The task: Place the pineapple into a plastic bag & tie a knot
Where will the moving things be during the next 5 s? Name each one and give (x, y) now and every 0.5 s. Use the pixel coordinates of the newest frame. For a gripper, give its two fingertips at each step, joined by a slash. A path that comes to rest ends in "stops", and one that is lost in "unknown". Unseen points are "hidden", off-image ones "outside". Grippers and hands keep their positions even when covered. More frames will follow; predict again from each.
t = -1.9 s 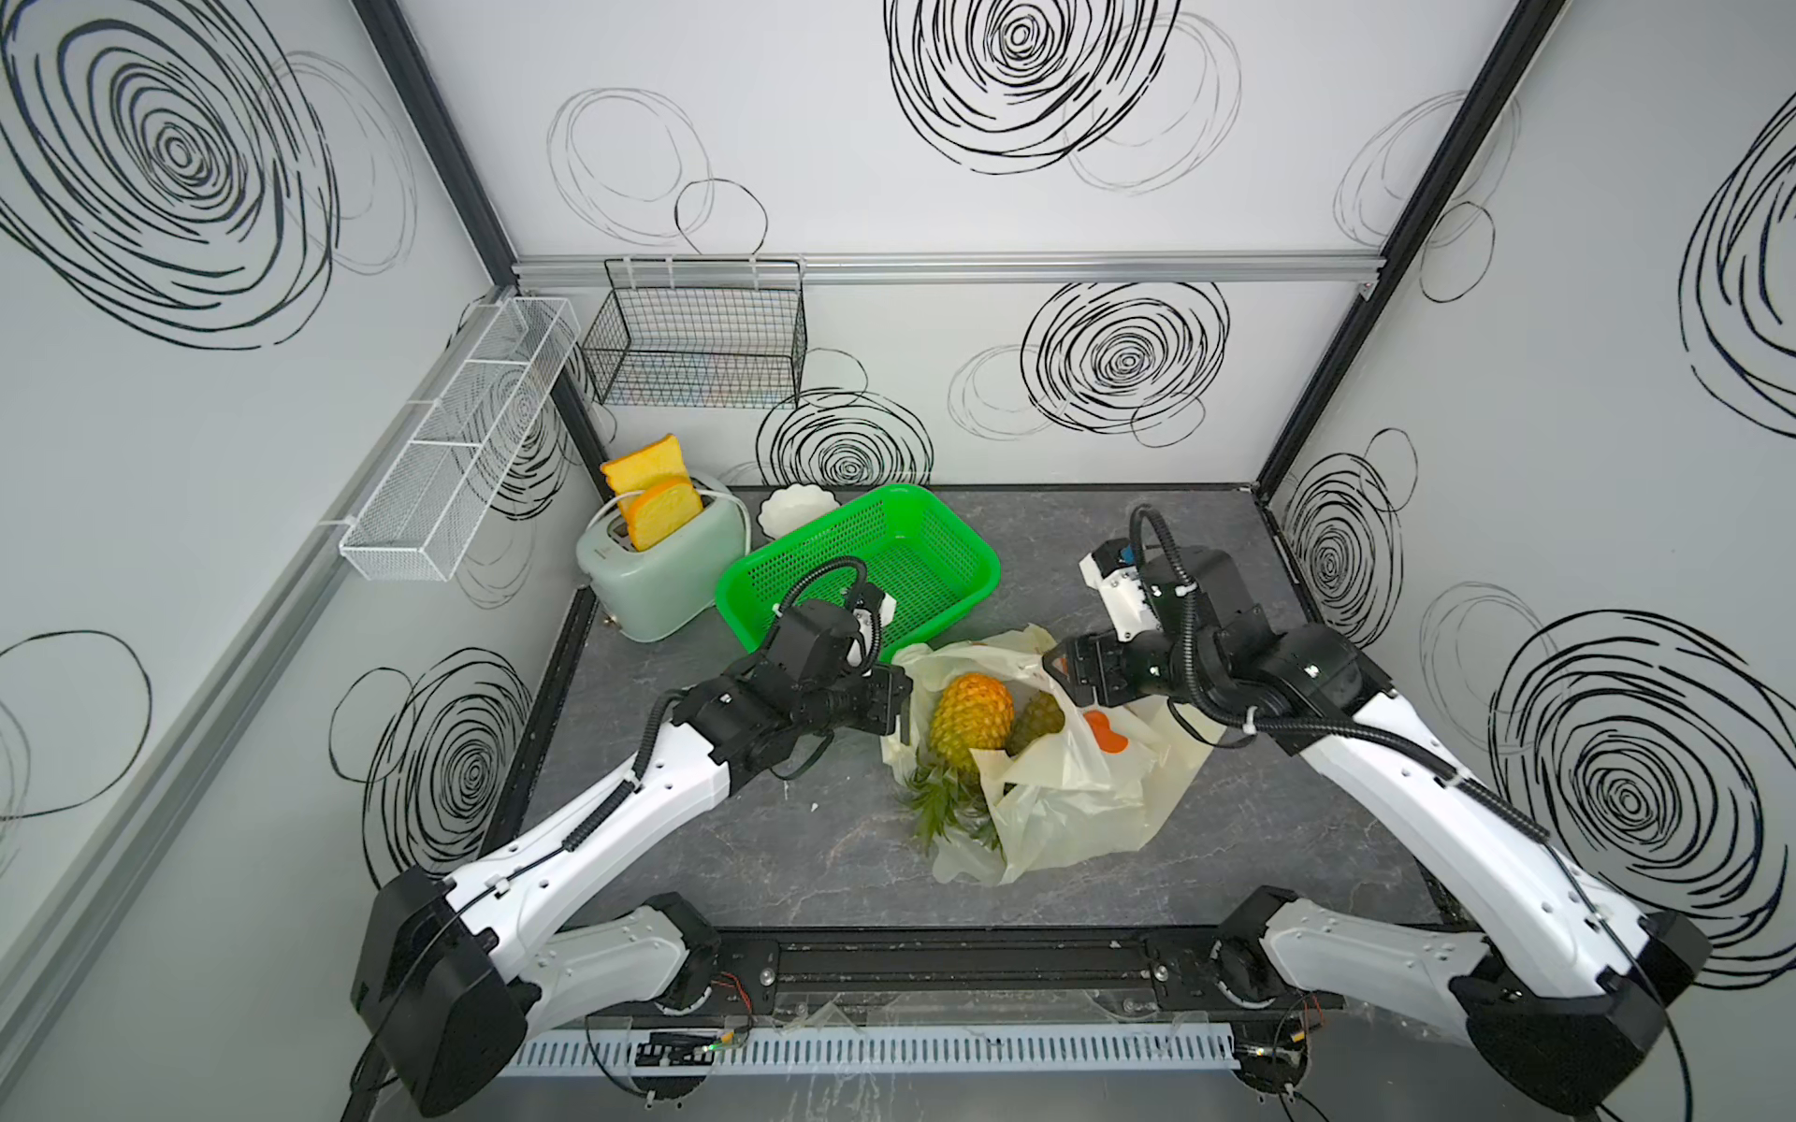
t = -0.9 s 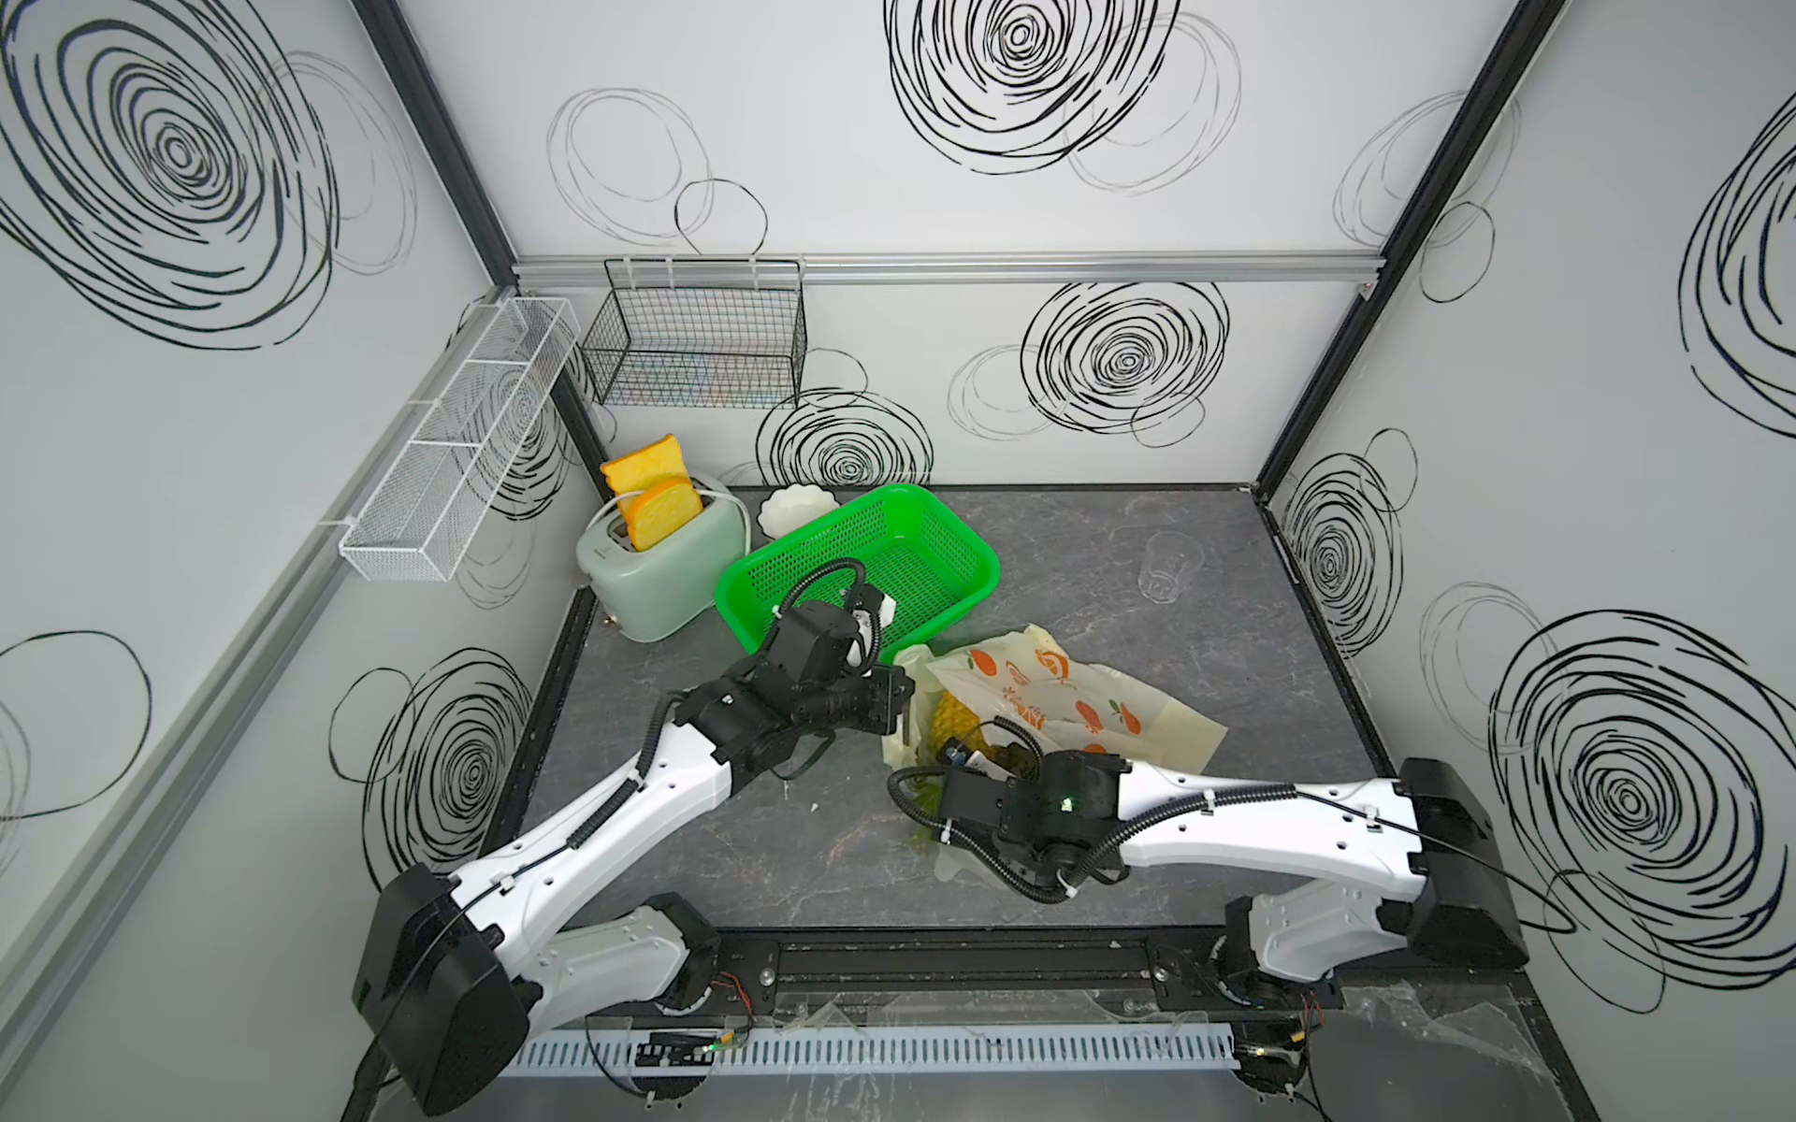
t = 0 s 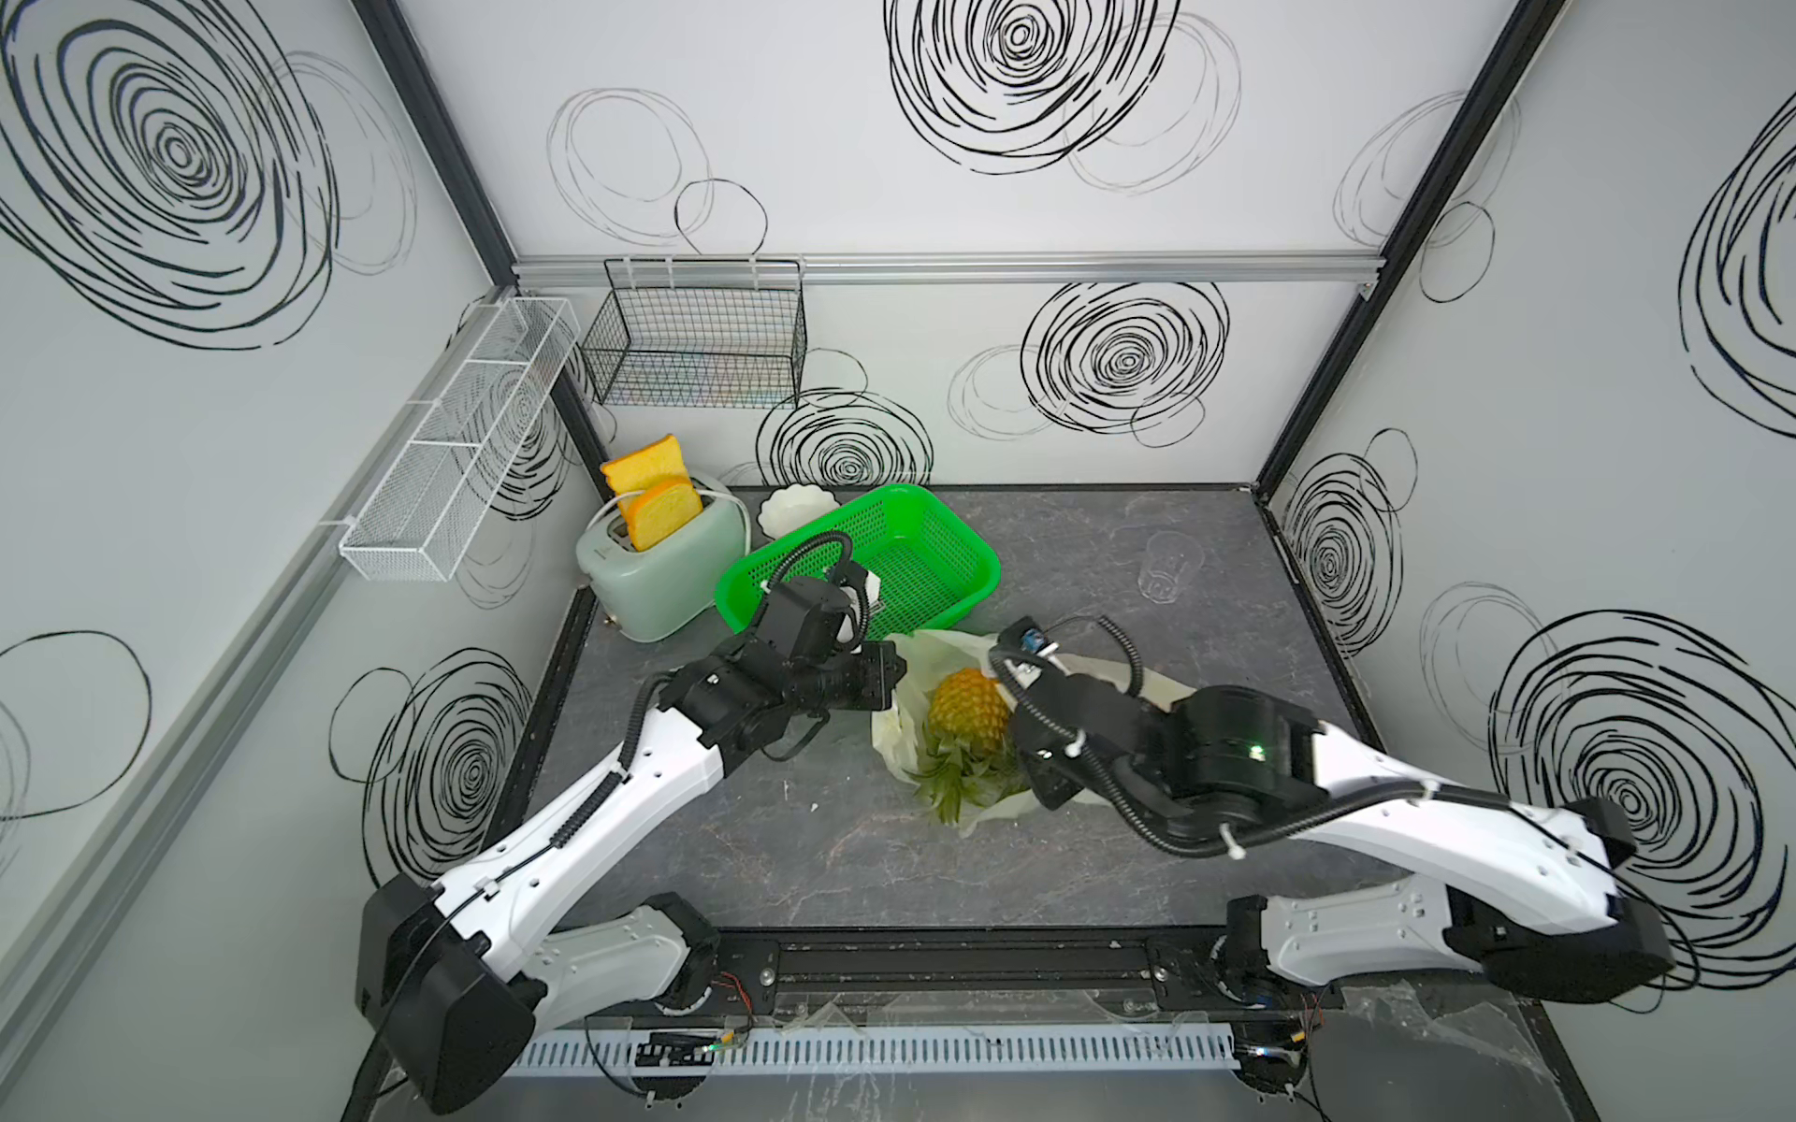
pineapple: (965, 735) (968, 693) (943, 698) (952, 686) (939, 704) (936, 704) (936, 704) (940, 704) (942, 700) (946, 693) (946, 724)
pale yellow plastic bag: (1027, 726) (1021, 668) (1002, 655) (1012, 650) (999, 672) (993, 677) (988, 679) (991, 679) (993, 669) (996, 654) (990, 693)
left gripper: (904, 668)/(904, 679) (948, 567)/(948, 572) (937, 559)/(937, 564) (904, 585)/(904, 591) (896, 595)/(896, 601) (883, 603)/(883, 611) (786, 595)/(849, 661) (813, 601)/(852, 696) (859, 591)/(874, 650) (892, 589)/(890, 595) (891, 616)/(898, 636)
right gripper: (1013, 732)/(1019, 743) (1145, 544)/(1145, 553) (1135, 548)/(1135, 557) (1122, 546)/(1122, 554) (1108, 555)/(1108, 563) (1094, 562)/(1094, 568) (1088, 562)/(1088, 568) (1086, 567)/(1086, 572) (1087, 550)/(1087, 557) (1089, 525)/(1089, 533) (1080, 567)/(1080, 573)

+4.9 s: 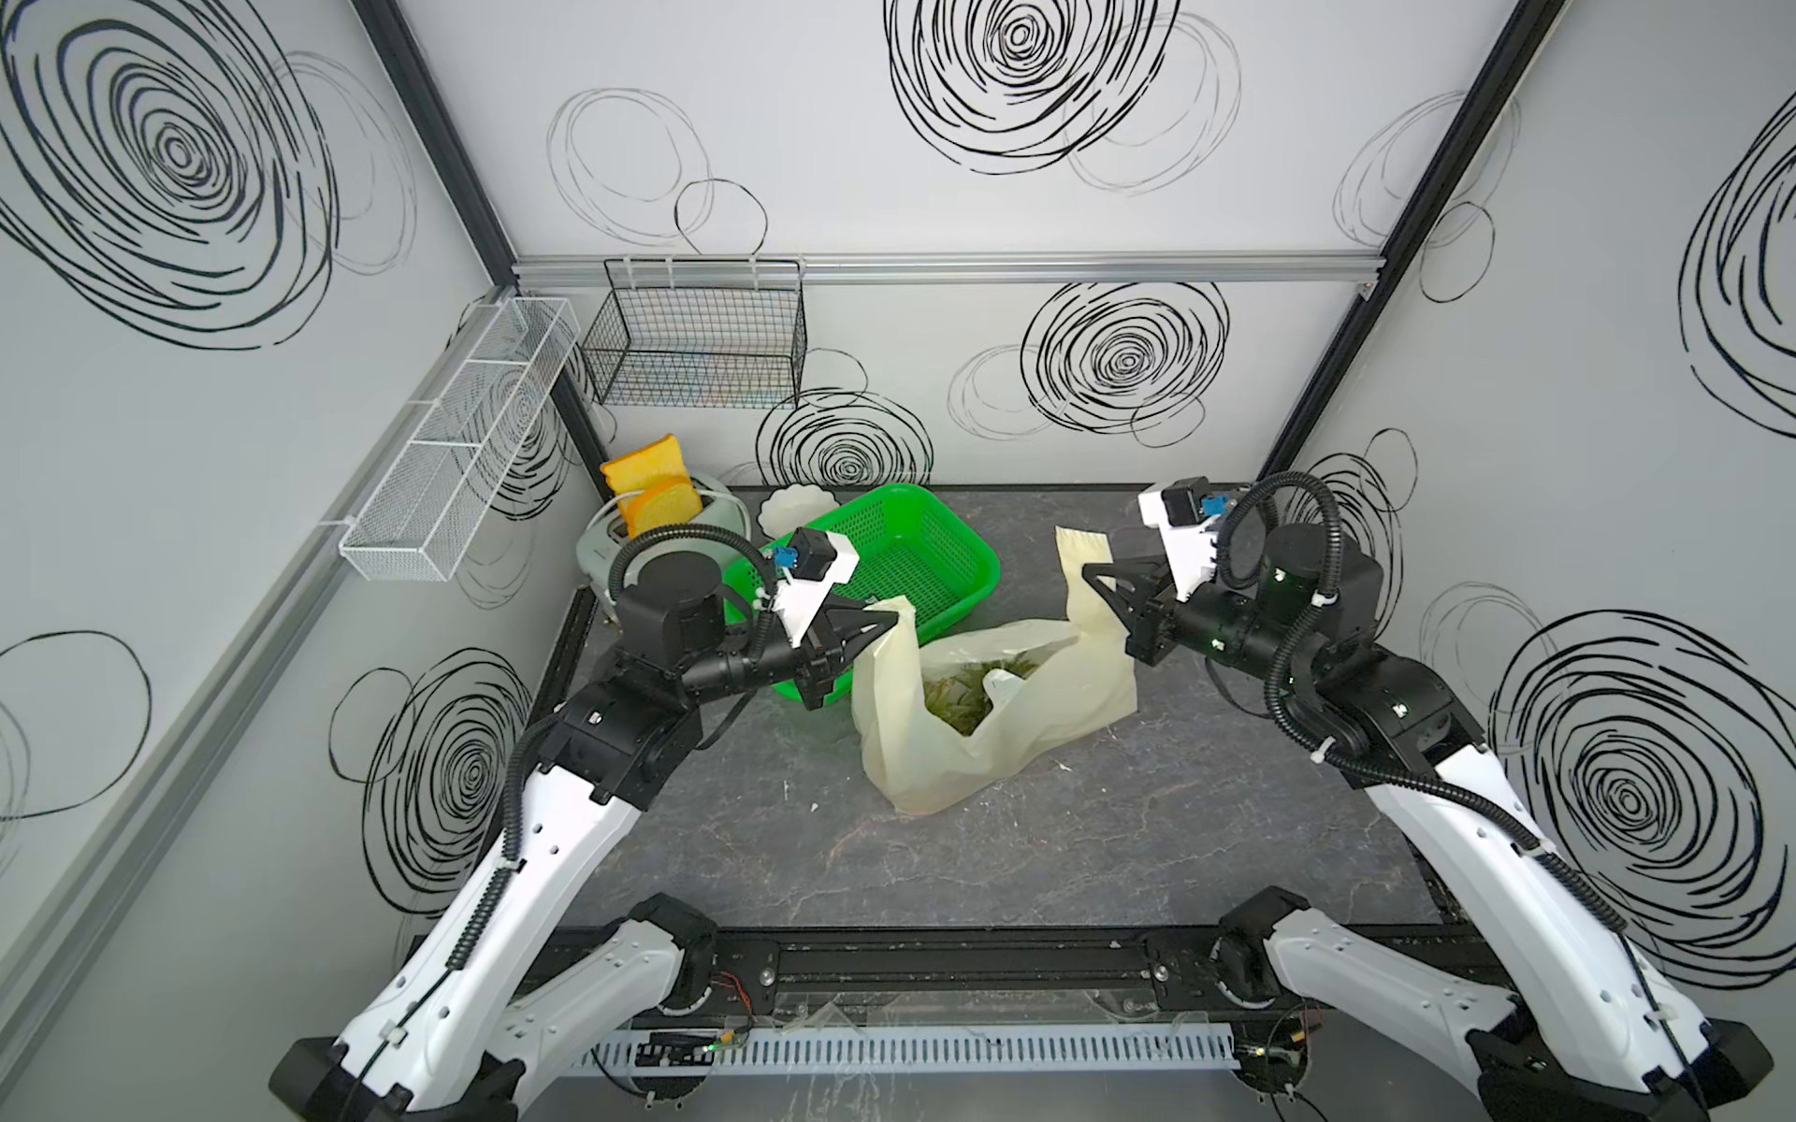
left gripper: (898, 614)/(898, 620) (861, 624)/(896, 702) (864, 621)/(900, 696) (876, 654)/(881, 692) (921, 628)/(925, 646) (959, 645)/(957, 661) (946, 645)/(971, 696) (962, 679)/(973, 702) (974, 689)/(978, 697) (979, 684)/(982, 690) (965, 704)/(968, 710)
right gripper: (1080, 567)/(1080, 572) (1078, 567)/(1078, 575) (1075, 571)/(1075, 577) (1070, 581)/(1070, 587) (1013, 666)/(1013, 674) (977, 669)/(977, 678) (974, 659)/(974, 665) (954, 667)/(954, 675) (943, 659)/(943, 668) (960, 628)/(946, 662) (1019, 581)/(1002, 620)

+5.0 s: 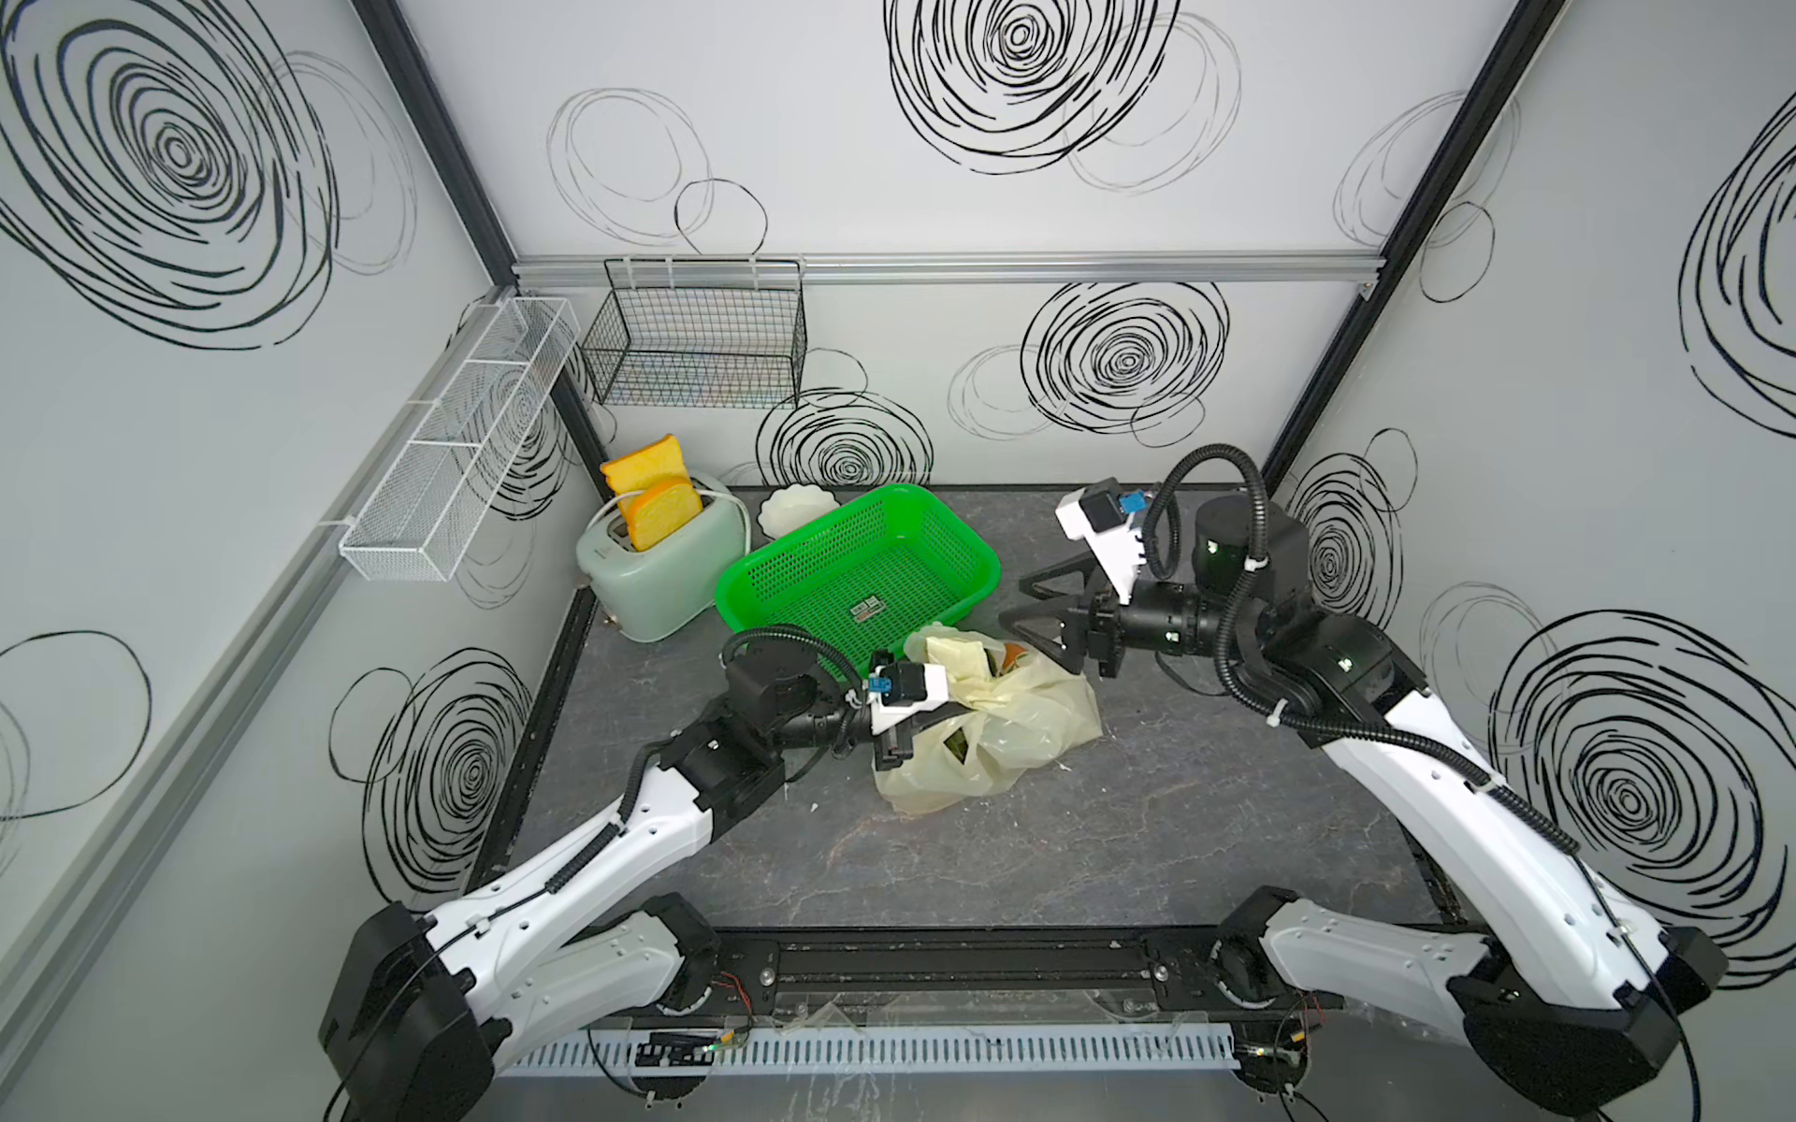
left gripper: (965, 704)/(968, 710) (960, 710)/(962, 718) (960, 706)/(962, 715) (954, 691)/(961, 714) (940, 655)/(956, 733) (940, 639)/(953, 734) (939, 652)/(949, 715) (938, 665)/(945, 696) stops
right gripper: (1019, 581)/(1002, 620) (968, 623)/(951, 662) (958, 637)/(951, 657) (952, 643)/(952, 652) (954, 637)/(954, 645) (955, 639)/(955, 647) (959, 651)/(959, 658) (963, 663)/(963, 669) (963, 690)/(963, 697) stops

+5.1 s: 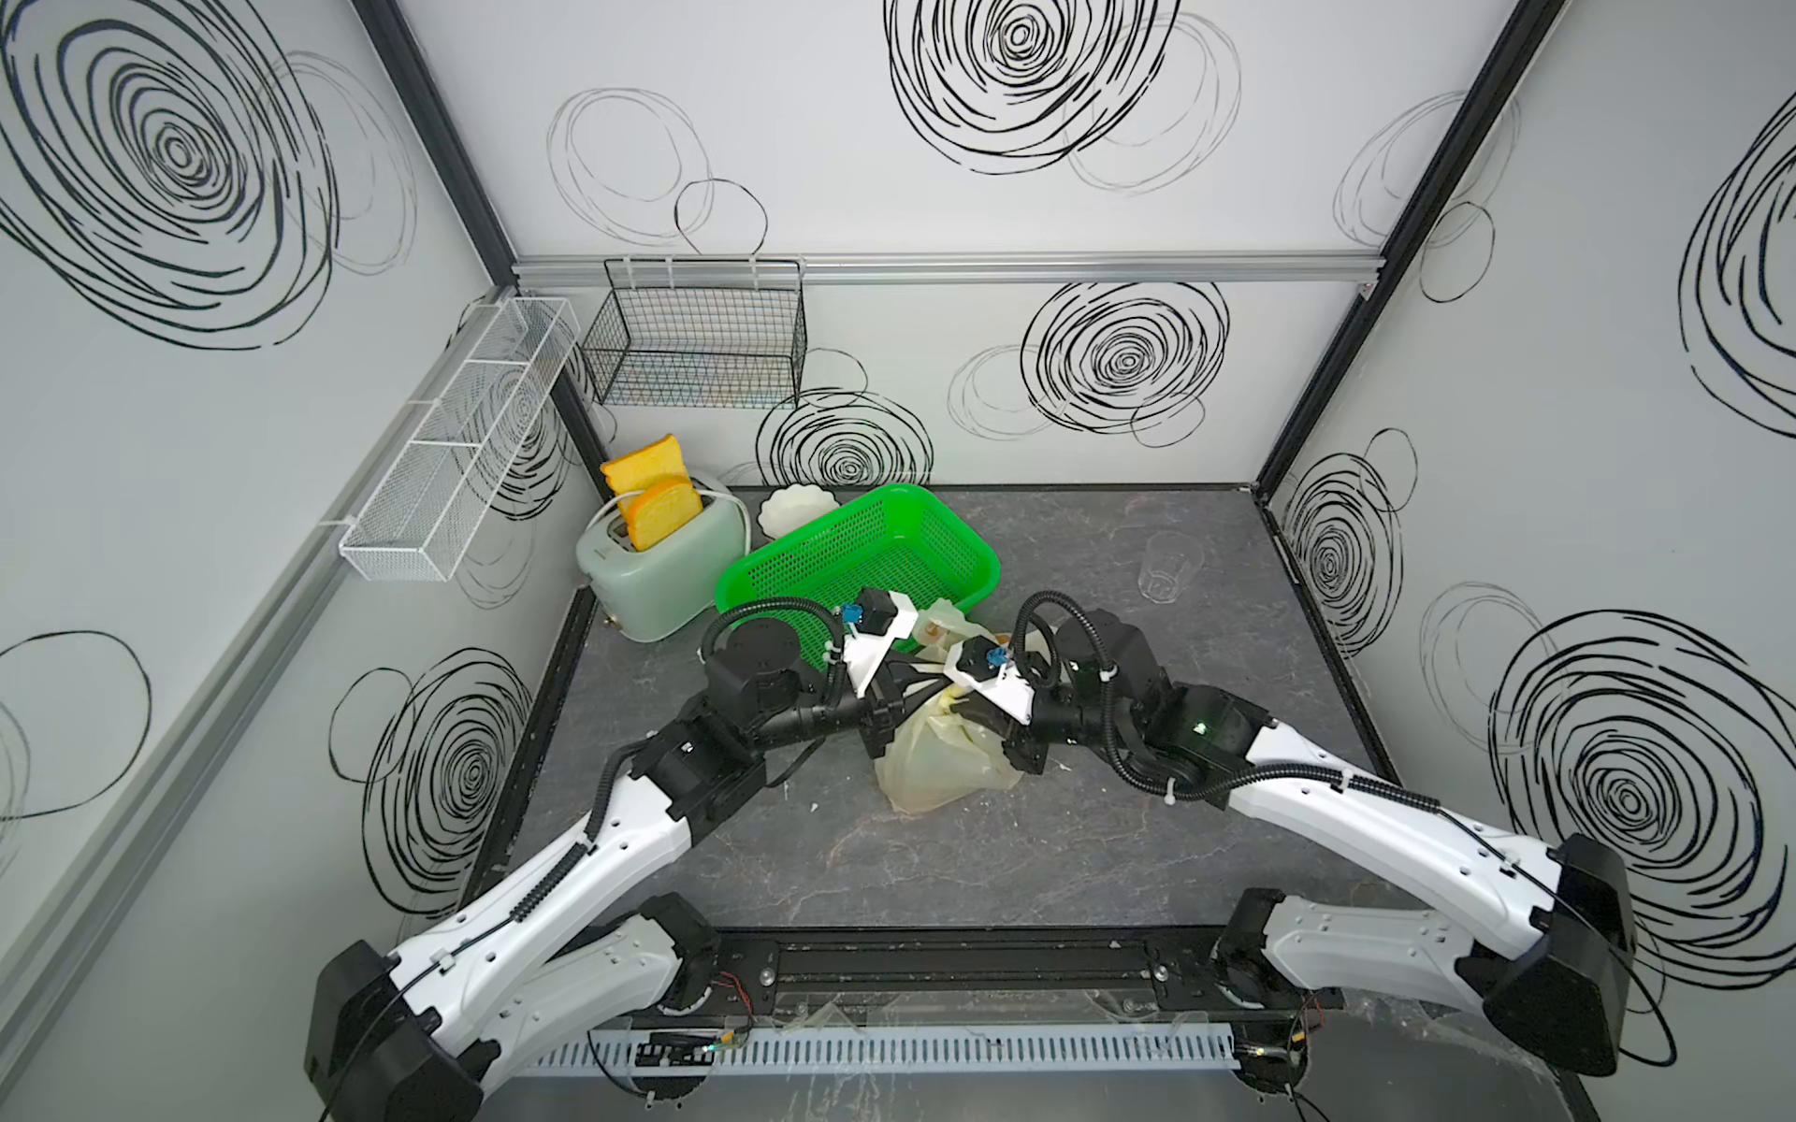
pale yellow plastic bag: (951, 712) (957, 710) (956, 710) (954, 710) (952, 714) (967, 715) (966, 718) (962, 718) (966, 718) (968, 718) (993, 700)
left gripper: (946, 676)/(951, 684) (951, 678)/(957, 694) (931, 640)/(961, 687) (942, 645)/(967, 682) (950, 657)/(959, 670) (956, 661)/(961, 670) (955, 662)/(960, 670) (955, 663)/(961, 672) (964, 665)/(969, 673) (981, 665)/(987, 673) (1020, 693)/(1034, 724)
right gripper: (951, 701)/(954, 710) (965, 679)/(968, 687) (962, 679)/(965, 687) (960, 678)/(958, 690) (960, 672)/(938, 702) (1000, 610)/(979, 634) (977, 615)/(986, 655) (949, 647)/(964, 690) (961, 645)/(968, 675) (970, 643)/(974, 658) (986, 631)/(987, 639)

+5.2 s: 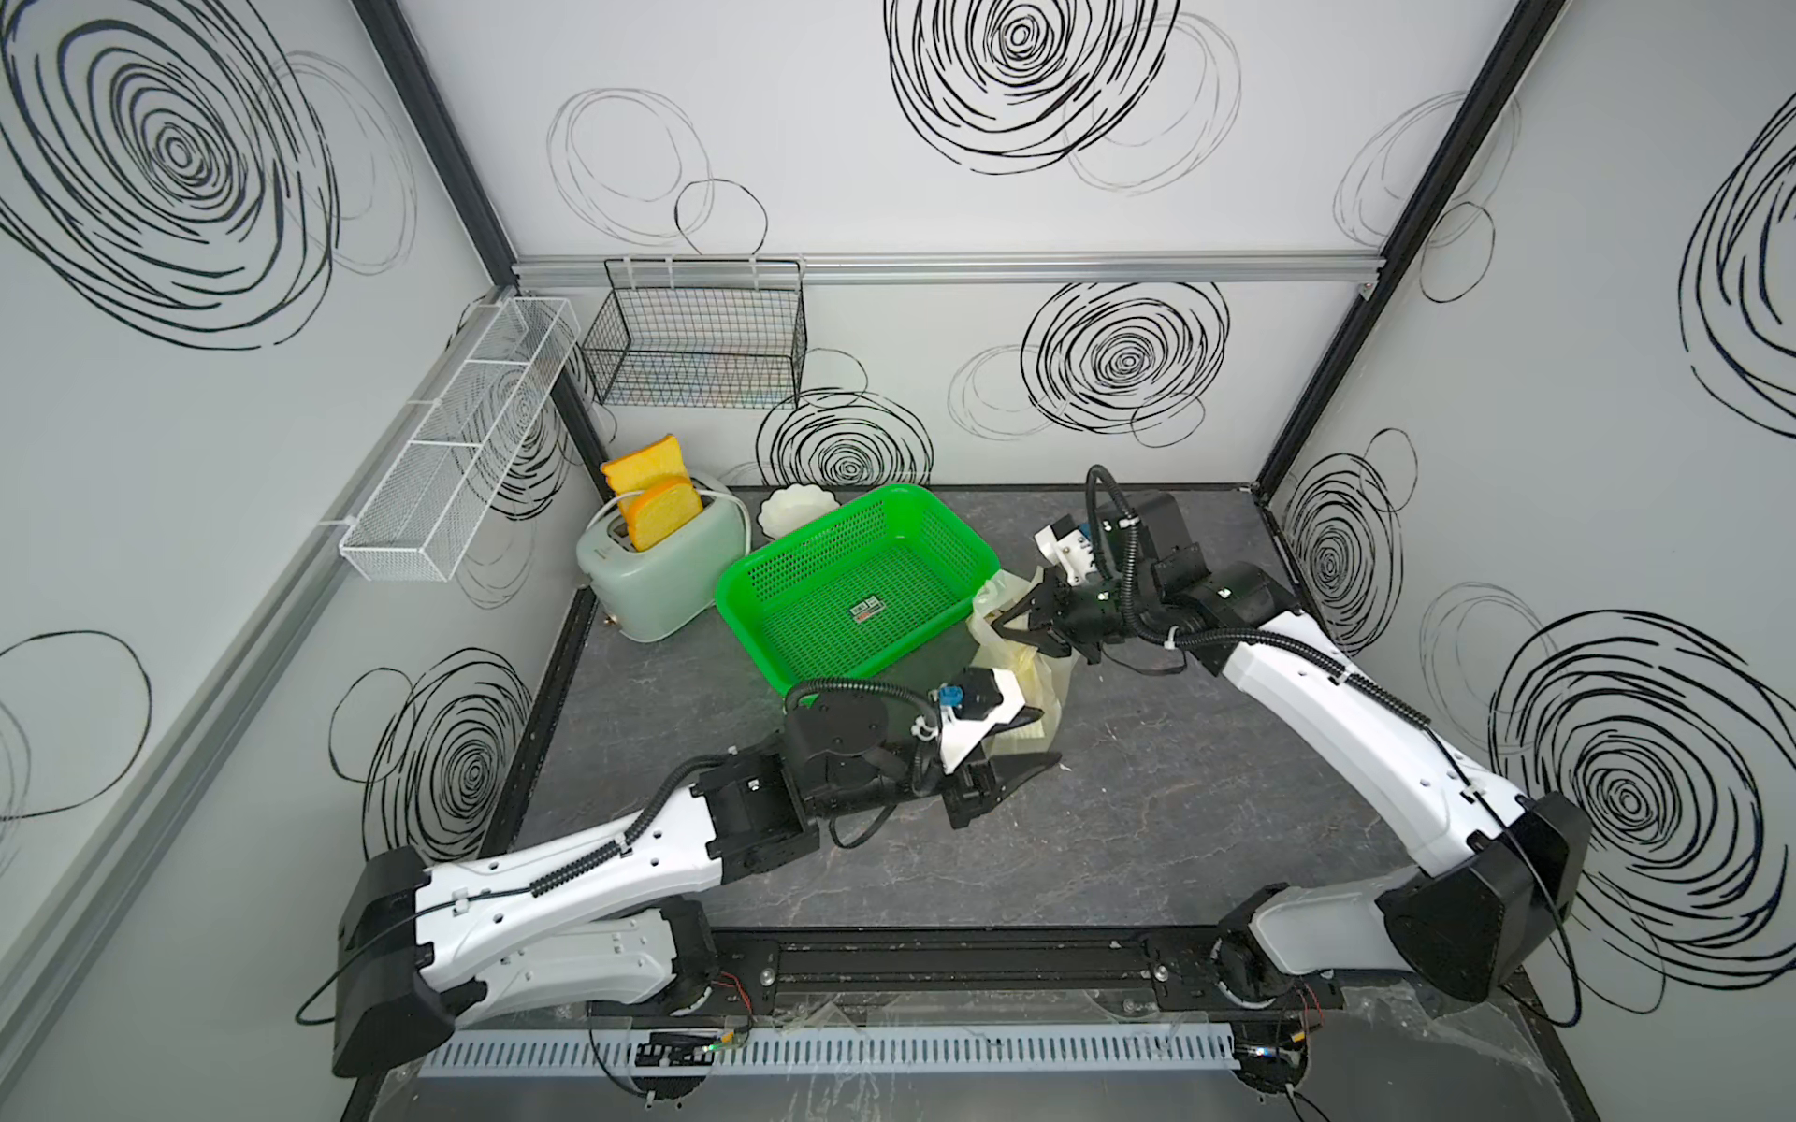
pale yellow plastic bag: (1010, 687) (1005, 690) (995, 699) (987, 707) (979, 711) (971, 718) stops
left gripper: (1041, 712)/(1061, 757) (948, 626)/(979, 673) (961, 621)/(981, 656) (950, 653)/(957, 667) (945, 676)/(950, 686) (941, 687)/(948, 698) (929, 688)/(942, 716) (915, 683)/(939, 716) (936, 681)/(949, 703) stops
right gripper: (993, 623)/(993, 631) (991, 631)/(991, 640) (976, 643)/(976, 651) (964, 648)/(964, 656) (951, 652)/(952, 661) (938, 662)/(941, 671) (944, 665)/(946, 673) (948, 665)/(948, 673) (947, 660)/(947, 668) (964, 689)/(974, 701) (991, 750)/(1007, 764)

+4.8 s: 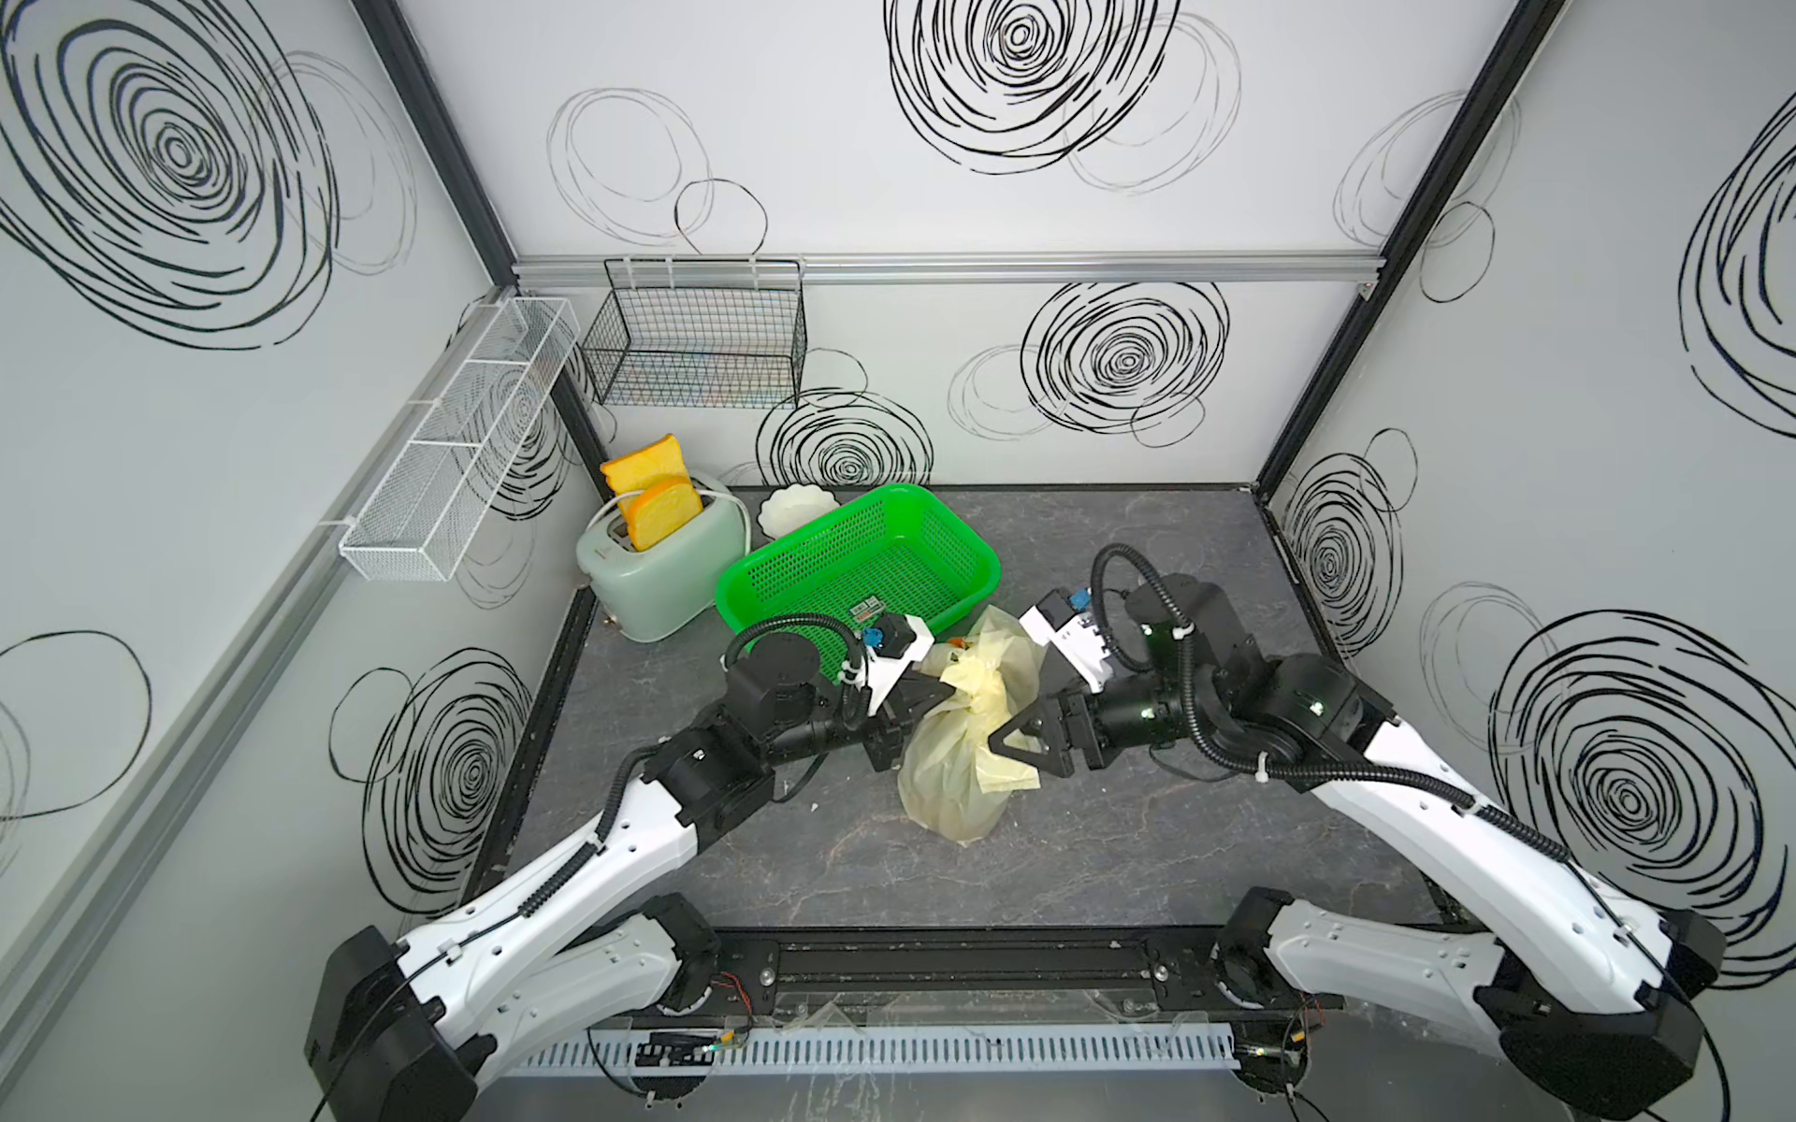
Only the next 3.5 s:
left gripper: (948, 684)/(954, 693) (948, 682)/(954, 690) (930, 671)/(933, 680) (912, 691)/(915, 700) (898, 714)/(901, 723) (902, 714)/(907, 726) (813, 670)/(859, 706) (654, 645)/(716, 656)
right gripper: (991, 738)/(1016, 755) (991, 769)/(993, 777) (1045, 699)/(1046, 708) (1107, 680)/(1107, 689) (1129, 702)/(1129, 710) (1126, 664)/(1129, 677) (1149, 649)/(1189, 673) (1207, 676)/(1266, 668)

